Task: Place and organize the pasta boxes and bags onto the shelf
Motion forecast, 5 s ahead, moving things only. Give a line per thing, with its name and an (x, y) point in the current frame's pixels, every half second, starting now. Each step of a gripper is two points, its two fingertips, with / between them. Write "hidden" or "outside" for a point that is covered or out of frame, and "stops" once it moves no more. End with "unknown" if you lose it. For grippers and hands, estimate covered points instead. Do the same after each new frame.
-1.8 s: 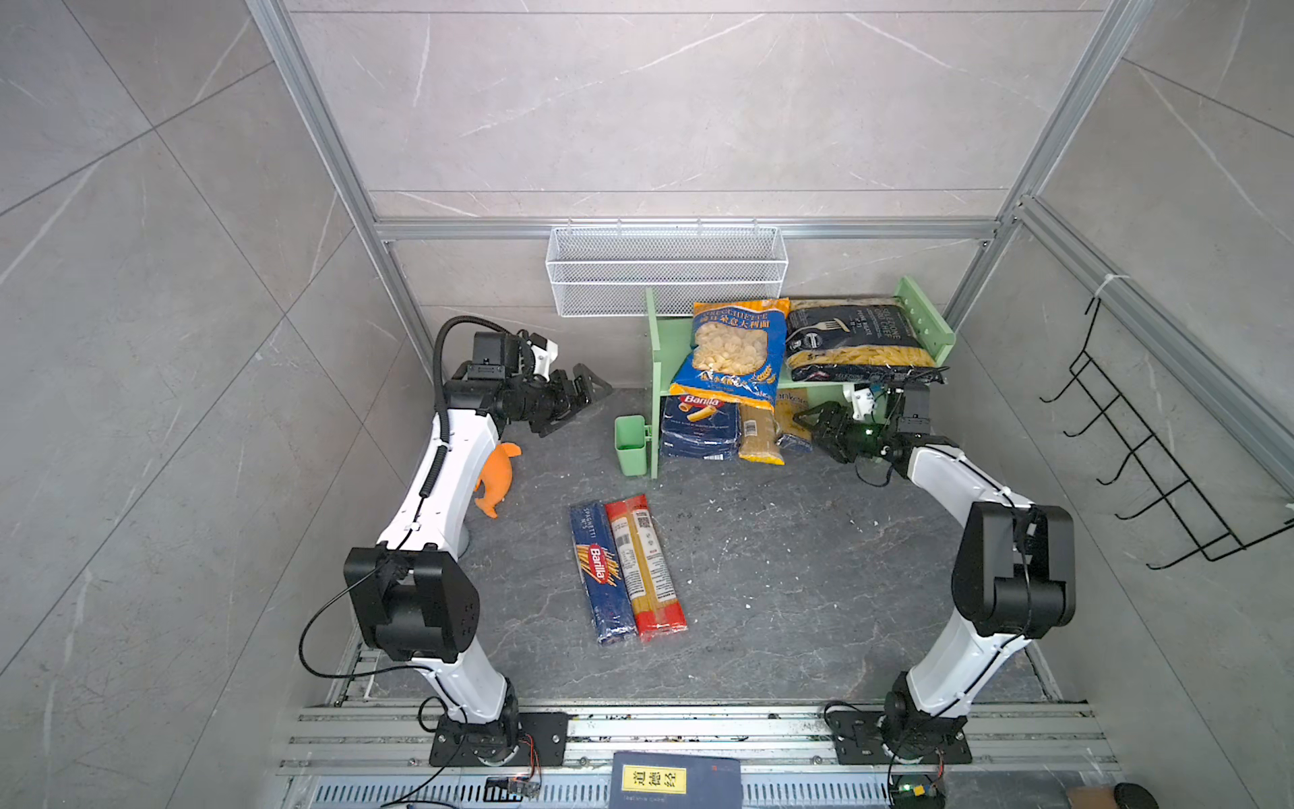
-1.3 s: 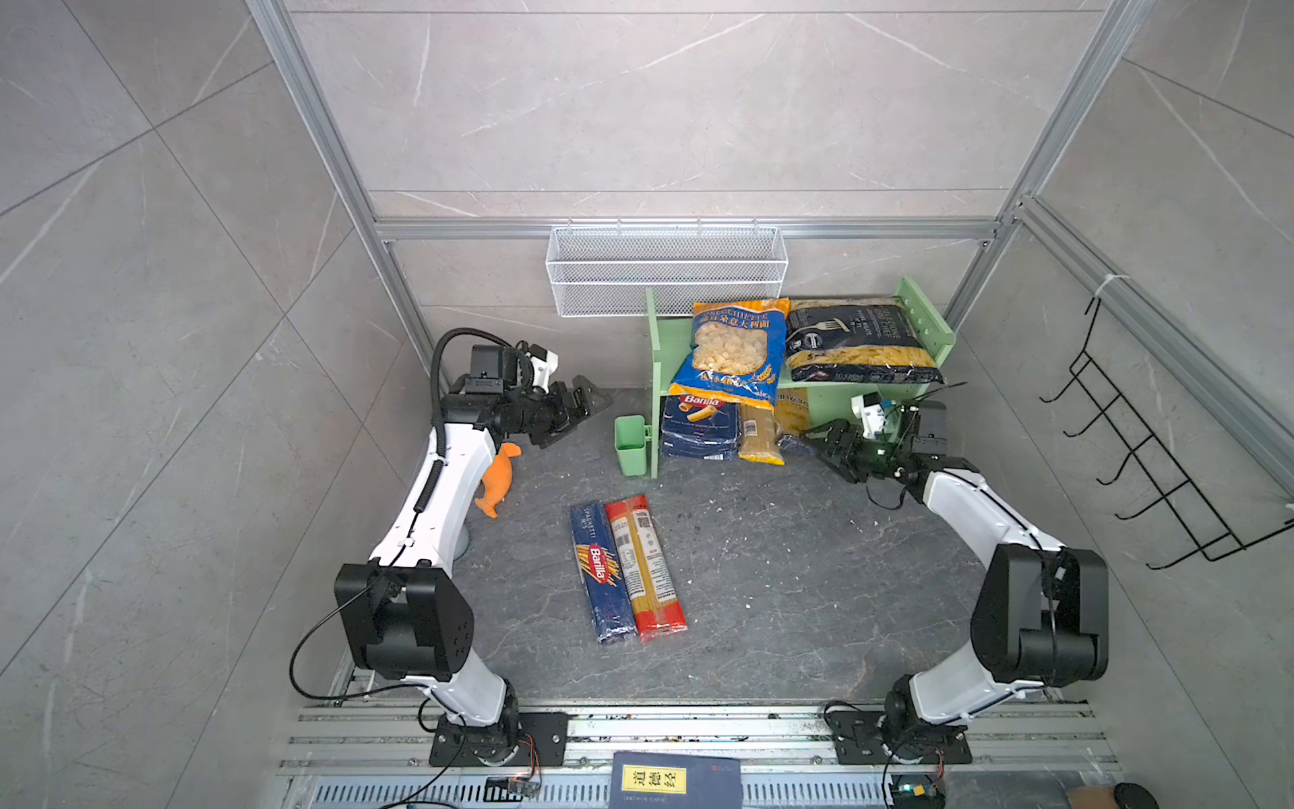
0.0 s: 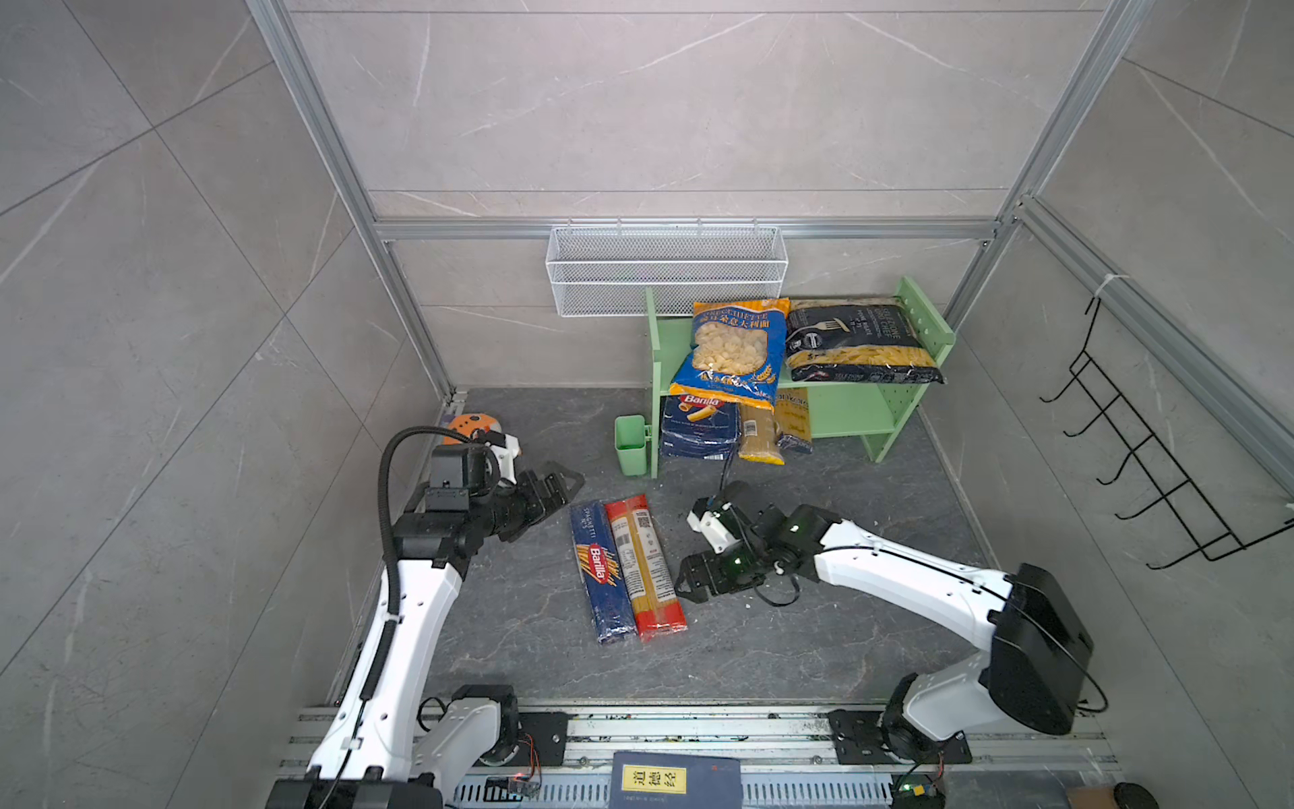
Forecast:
red spaghetti bag: (645, 566) (645, 566) (645, 566) (651, 566) (682, 562) (713, 558) (757, 556) (799, 527) (821, 488) (829, 450) (827, 426)
robot's left gripper: (543, 507)/(581, 480) (518, 542)/(559, 509) (518, 542)/(559, 509) (518, 542)/(559, 509) (521, 526)/(561, 492) (532, 485)/(567, 451) (589, 474)/(628, 450) (642, 471)/(681, 454) (656, 446)/(693, 429) (661, 425)/(698, 409) (655, 419)/(692, 402)
robot's right gripper: (677, 591)/(716, 581) (648, 615)/(692, 591) (639, 624)/(682, 596) (633, 622)/(673, 591) (681, 626)/(694, 618) (726, 614)/(738, 612) (762, 608)/(772, 609) (798, 580)/(809, 584) (813, 529)/(825, 535) (814, 483)/(823, 490) (811, 453)/(819, 460)

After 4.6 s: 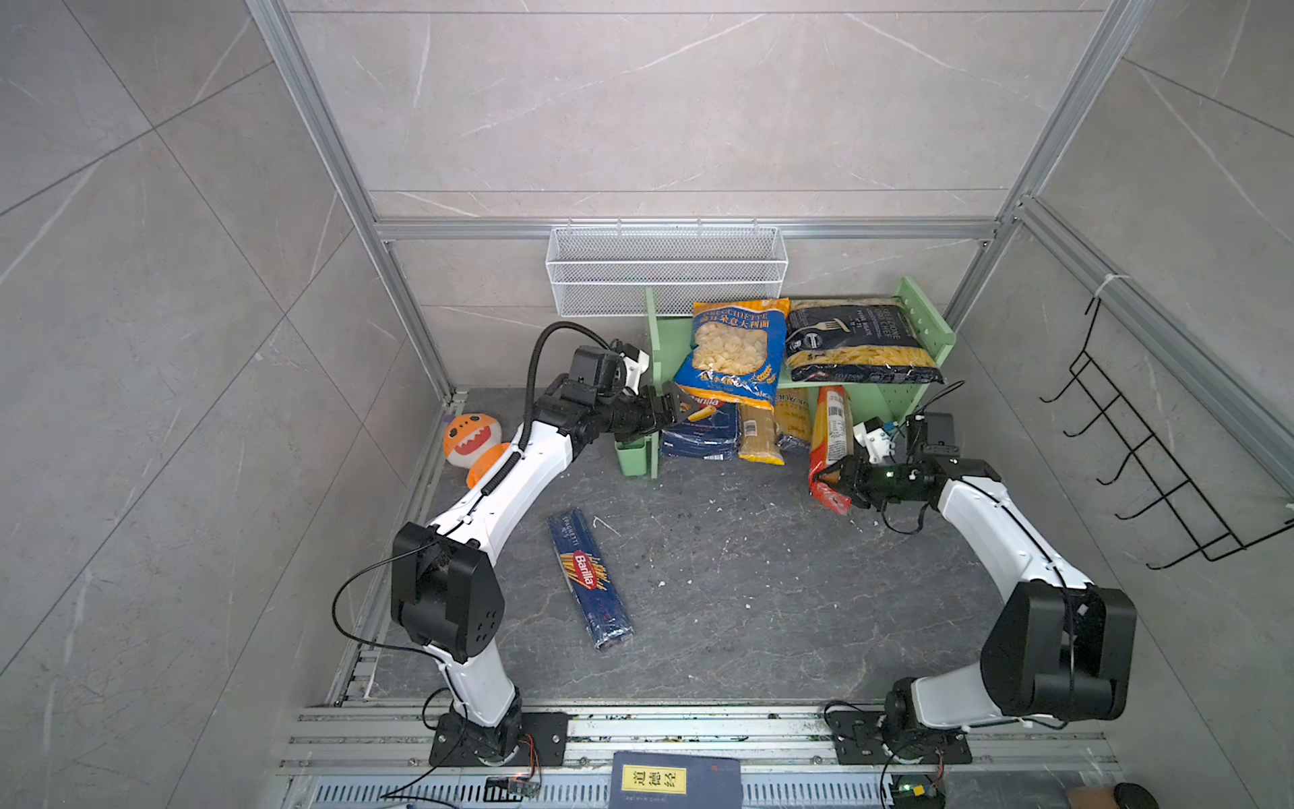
red spaghetti bag: (831, 443) (827, 423) (823, 408) stops
robot's left gripper: (659, 423)/(696, 406) (654, 420)/(692, 402) (651, 419)/(689, 401) (651, 416)/(689, 399) (651, 417)/(689, 399) (652, 425)/(690, 407) (651, 433)/(687, 415) (644, 431)/(679, 413) (643, 421)/(677, 401) (646, 422)/(679, 401) (639, 441)/(673, 420)
robot's right gripper: (814, 477)/(823, 484) (811, 450)/(817, 457) (810, 428)/(816, 435) (808, 412)/(813, 420) (803, 411)/(818, 431) (810, 424)/(829, 446) (814, 431)/(836, 456) (824, 442)/(833, 452) (822, 424)/(834, 437) (816, 434)/(841, 459) (825, 457)/(855, 482)

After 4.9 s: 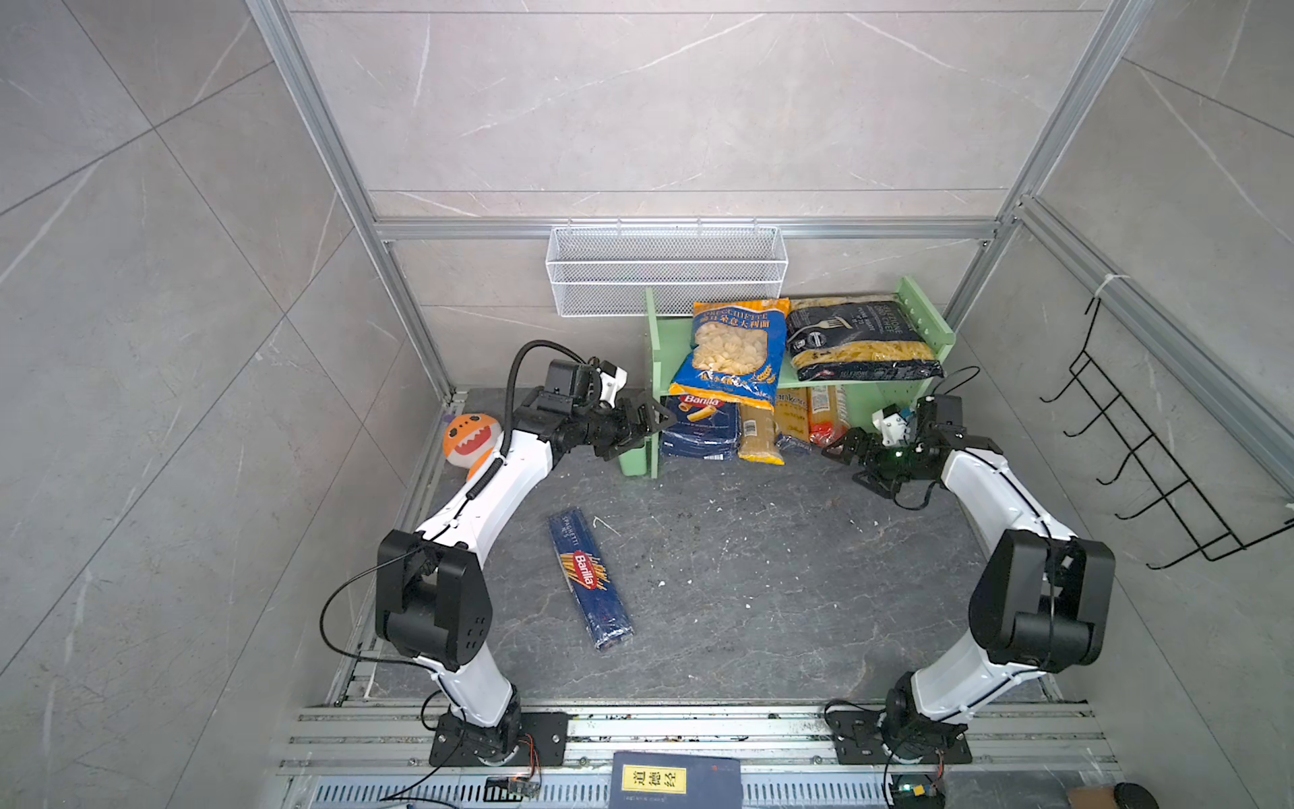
blue Barilla spaghetti bag: (590, 578) (590, 578) (590, 578) (590, 578) (590, 578) (592, 574) (653, 556) (689, 558) (754, 546) (794, 513) (826, 474)
robot's left gripper: (641, 440)/(675, 419) (612, 460)/(647, 439) (551, 490)/(586, 462) (514, 538)/(553, 505) (497, 558)/(539, 522) (493, 562)/(536, 525) (504, 536)/(545, 500) (527, 497)/(562, 463) (550, 470)/(583, 438) (583, 431)/(615, 404) (601, 406)/(631, 379)
robot's right gripper: (823, 453)/(853, 478) (808, 499)/(848, 516) (709, 555)/(754, 549) (610, 596)/(652, 572) (585, 638)/(624, 607) (608, 628)/(632, 606) (668, 609)/(687, 600) (710, 613)/(728, 605) (771, 603)/(791, 597) (806, 564)/(828, 562) (824, 525)/(847, 526)

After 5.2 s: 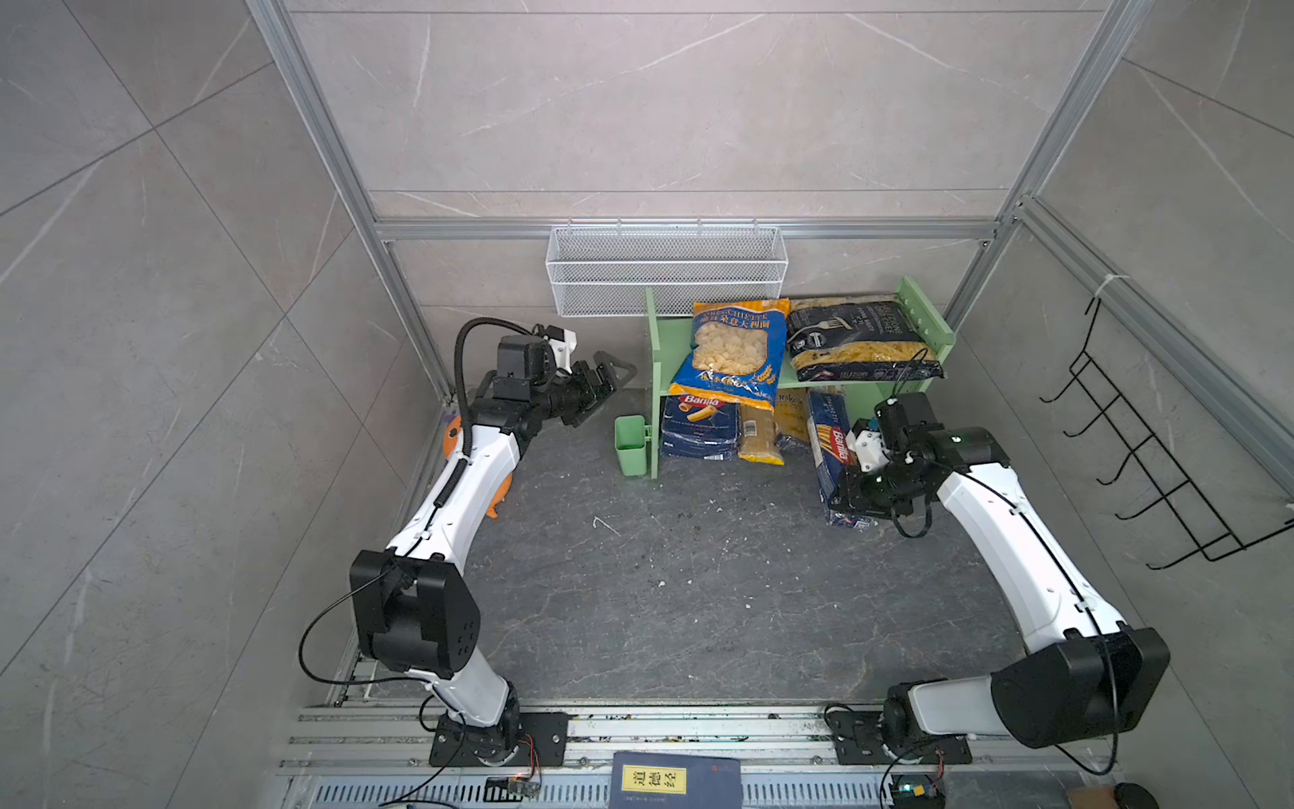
blue Barilla spaghetti bag: (837, 457) (852, 430) (859, 415) (859, 406) (857, 398) (855, 398) (849, 396) (845, 396) (849, 396) stops
robot's left gripper: (606, 397)/(635, 370) (610, 381)/(639, 354) (609, 378)/(638, 349) (609, 370)/(639, 341) (615, 374)/(646, 345) (626, 377)/(659, 349) (624, 378)/(658, 350) (625, 380)/(658, 353) stops
robot's right gripper: (831, 504)/(853, 507) (840, 471)/(859, 477) (843, 449)/(858, 458) (846, 434)/(860, 444) (845, 429)/(858, 439) (841, 427)/(852, 437) (838, 412)/(844, 423) (833, 407)/(847, 429) (841, 416)/(853, 432) (851, 424)/(864, 436) (857, 426)/(871, 437)

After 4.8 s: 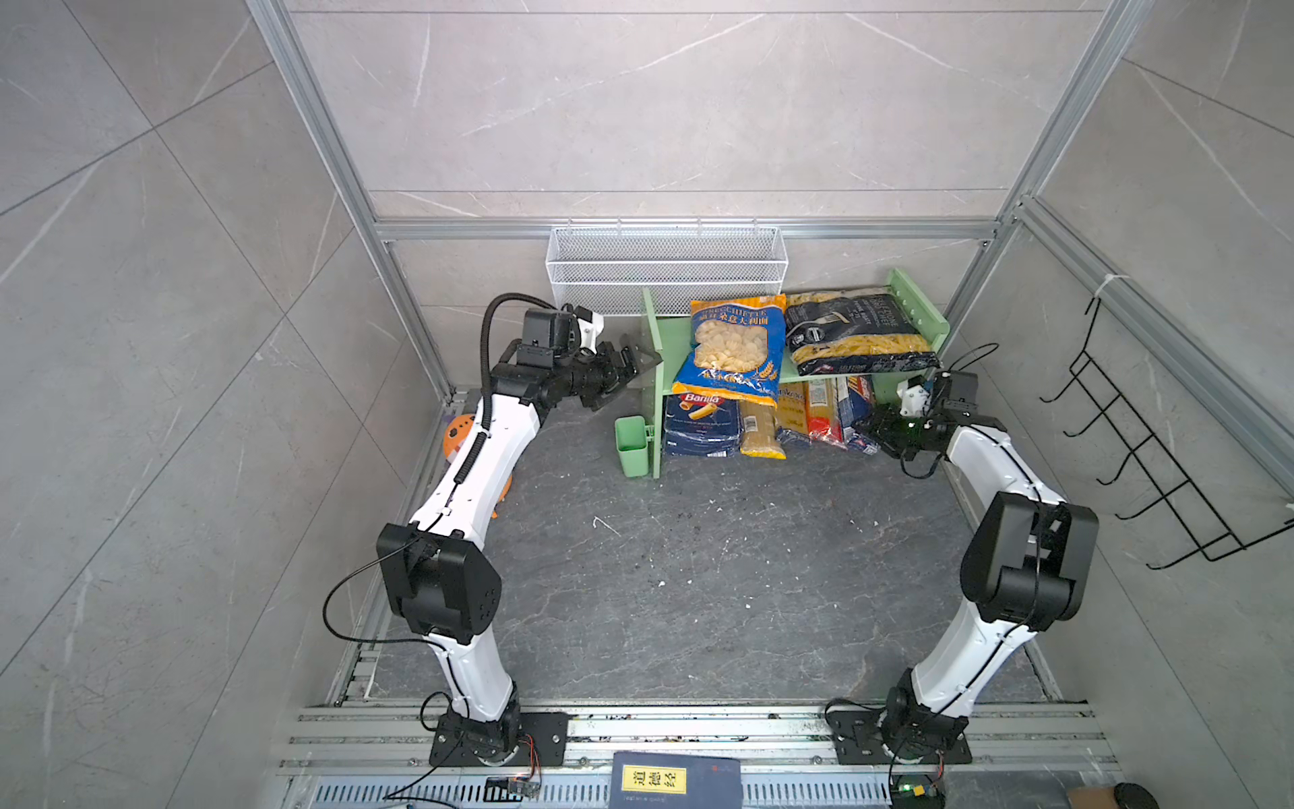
robot's left gripper: (628, 386)/(660, 359) (626, 392)/(659, 365) (630, 392)/(662, 365) (629, 391)/(662, 364) (630, 387)/(662, 360) (629, 384)/(662, 358) (630, 381)/(662, 355) (631, 383)/(664, 357) (620, 396)/(653, 370) (550, 412)/(591, 390) (496, 487)/(543, 463)
robot's right gripper: (854, 425)/(868, 436) (859, 429)/(873, 438) (860, 435)/(876, 441) (861, 438)/(877, 444) (862, 434)/(879, 439) (862, 428)/(880, 432) (862, 427)/(900, 437) (859, 427)/(903, 440) (864, 442)/(910, 456) (870, 449)/(921, 465) (833, 478)/(887, 486)

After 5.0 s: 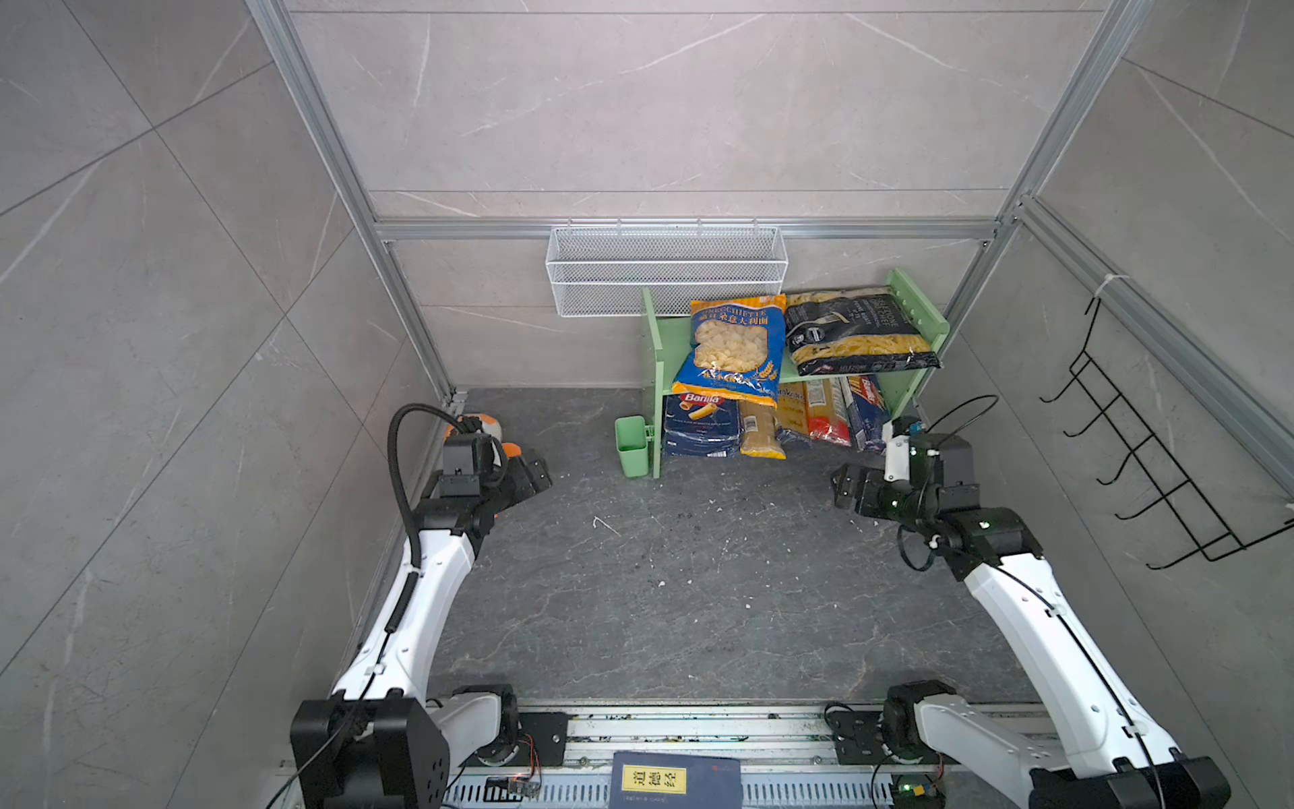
robot's left gripper: (496, 487)/(543, 463) (475, 516)/(526, 497) (477, 519)/(528, 507) stops
robot's right gripper: (833, 477)/(887, 486) (808, 499)/(861, 500) (812, 507)/(864, 508) (818, 495)/(870, 498) stops

